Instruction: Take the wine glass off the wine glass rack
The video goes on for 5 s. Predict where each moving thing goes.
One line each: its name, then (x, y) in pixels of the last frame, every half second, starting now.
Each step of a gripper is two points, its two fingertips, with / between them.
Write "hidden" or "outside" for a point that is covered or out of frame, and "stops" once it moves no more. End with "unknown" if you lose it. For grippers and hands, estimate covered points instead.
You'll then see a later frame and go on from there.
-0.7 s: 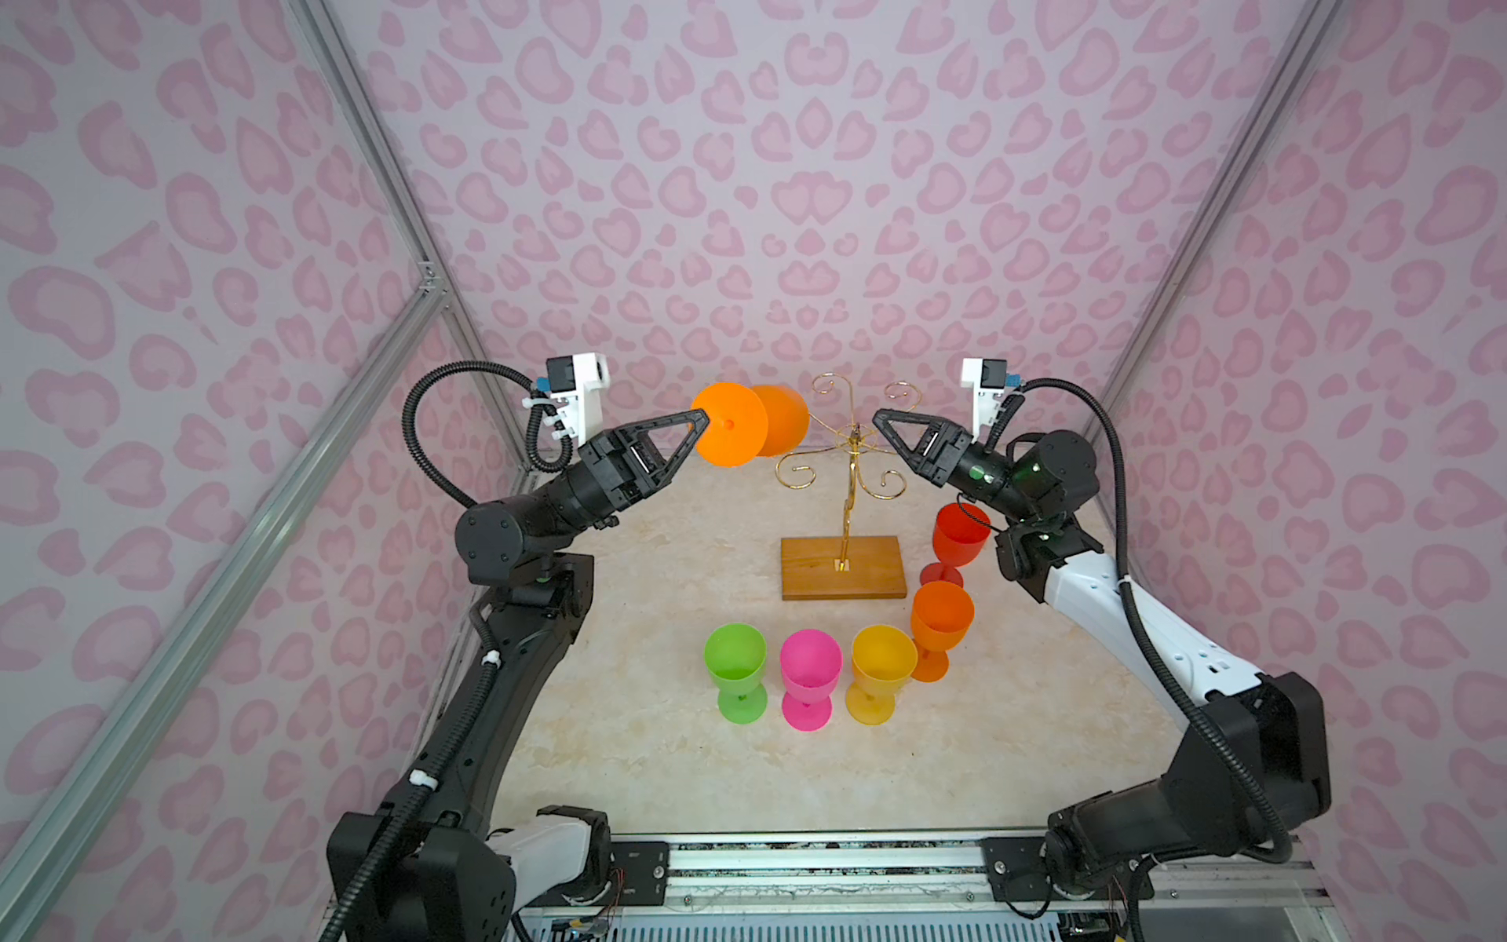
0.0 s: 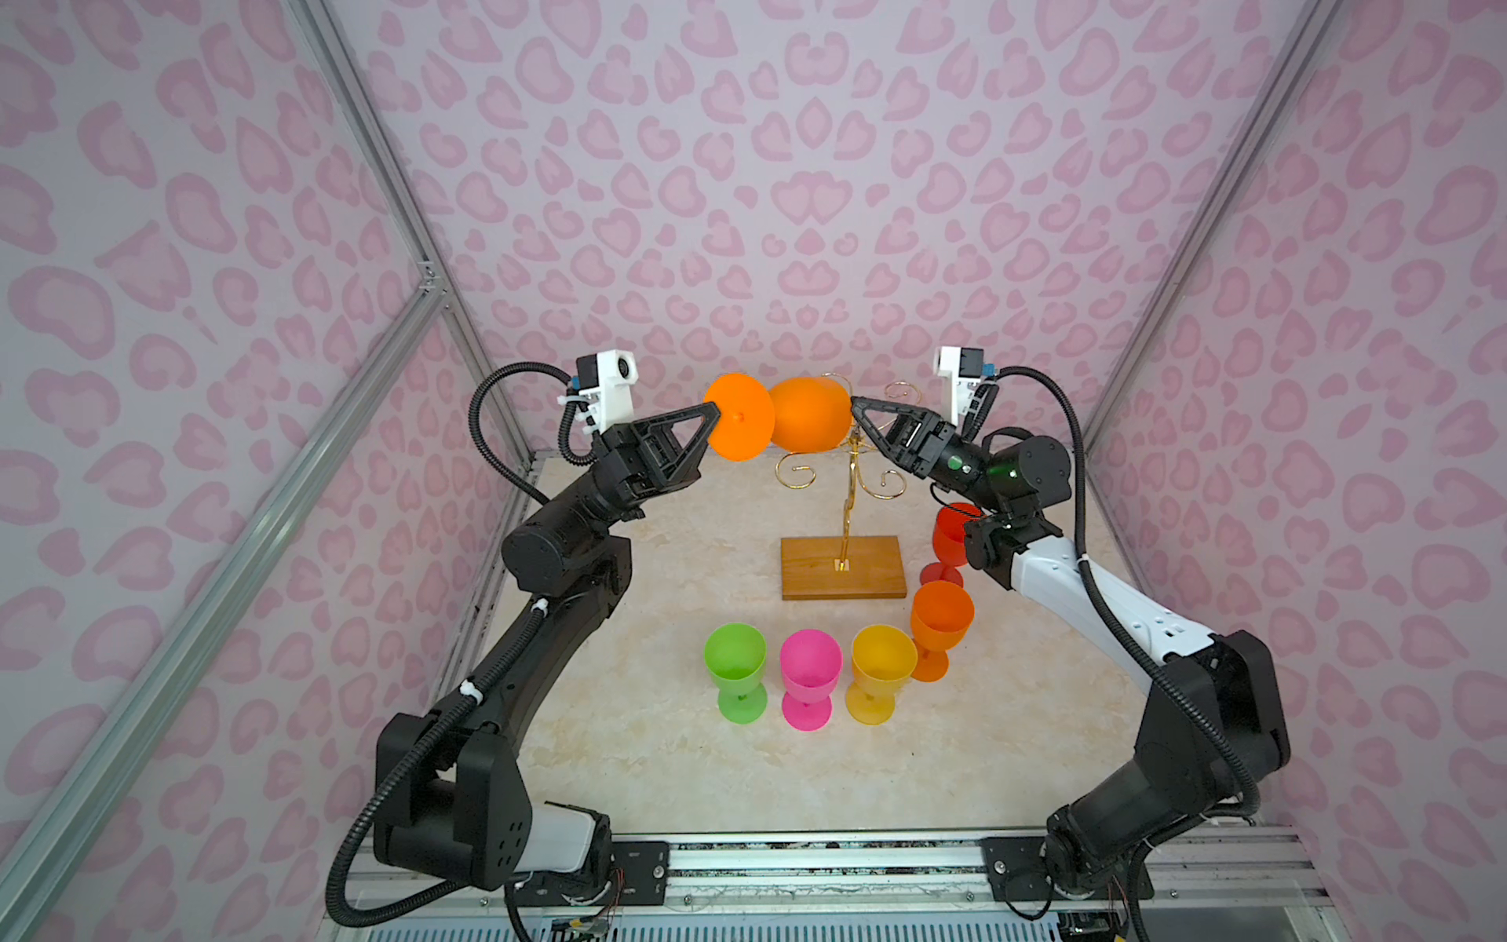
orange wine glass: (784, 414) (790, 411) (796, 407) (801, 405) (876, 365) (933, 376) (976, 421) (1020, 466) (991, 490) (984, 495) (975, 495)
robot's left gripper: (720, 411)/(718, 411) (723, 403)/(721, 403) (718, 393)/(715, 393) (729, 395)/(709, 392) (735, 408)/(705, 405) (743, 420)/(715, 422) (746, 424)/(721, 427) (750, 426)/(726, 430) (757, 434)/(737, 437) stops
robot's right gripper: (854, 405)/(849, 402) (857, 405)/(847, 402) (864, 406)/(860, 405) (875, 404)/(875, 404) (935, 371)/(934, 371) (1007, 367)/(1007, 367) (1050, 404)/(1051, 404) (1020, 442)/(1021, 442) (980, 467)/(981, 467) (964, 479)/(965, 479) (954, 479)/(959, 479)

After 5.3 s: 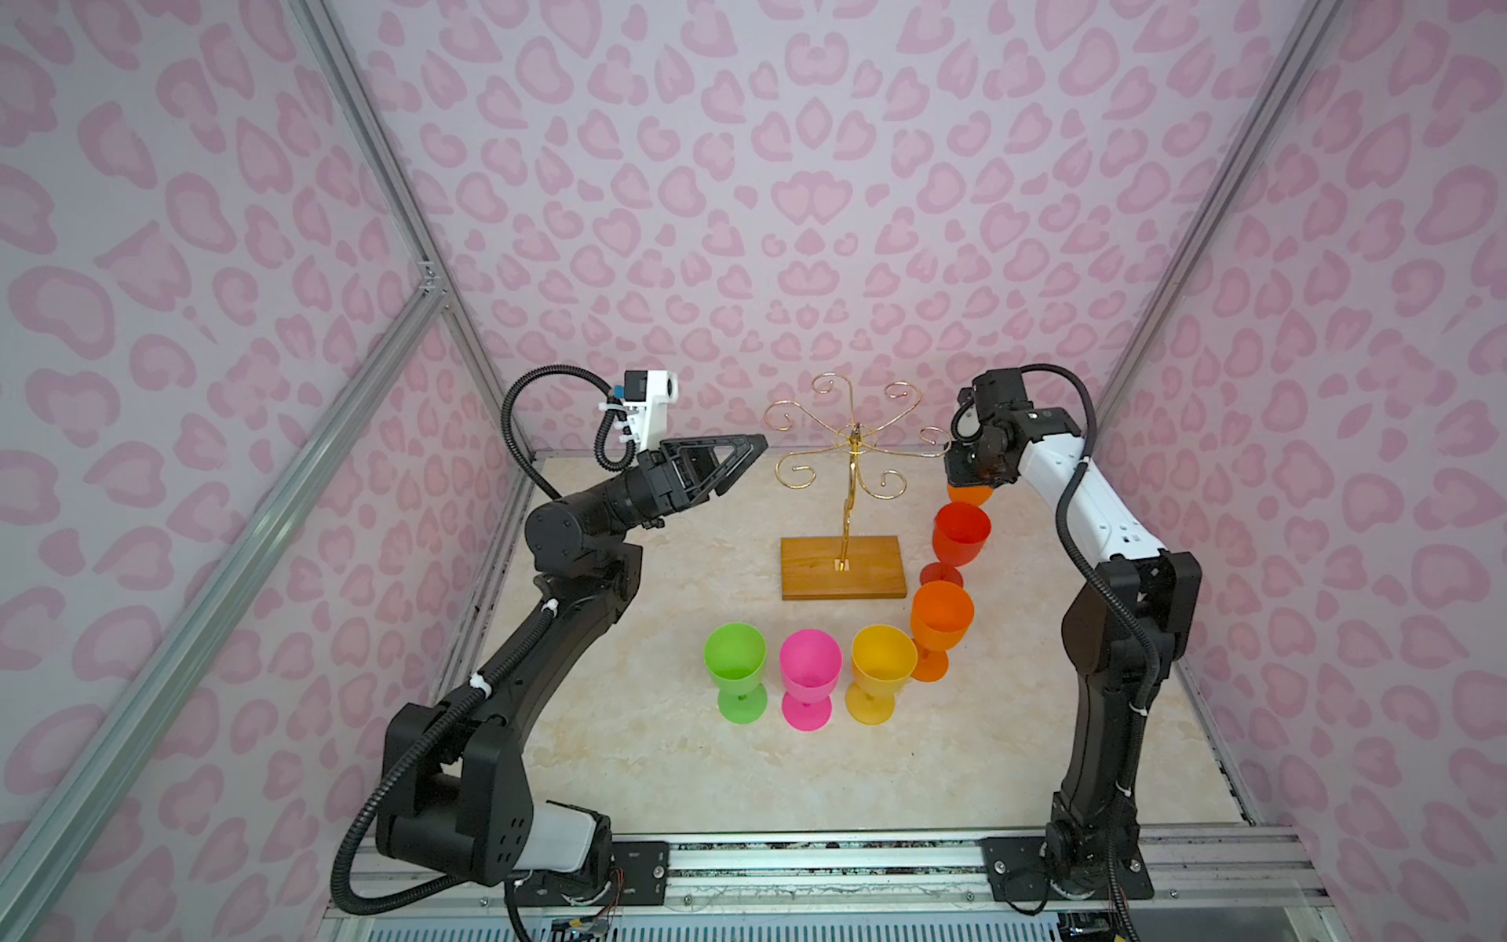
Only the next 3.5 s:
robot's left gripper: (765, 442)/(749, 444) (759, 440)/(752, 445) (640, 462)/(684, 455) (559, 546)/(622, 530) (562, 563)/(625, 553) (564, 576)/(623, 566) stops
robot's right gripper: (954, 473)/(963, 472) (984, 456)/(995, 457) (1042, 499)/(1070, 502) (1028, 529)/(1066, 533) (1012, 544)/(1048, 548) (1011, 567)/(1048, 572) (1002, 576)/(1049, 582) (997, 571)/(1057, 579)

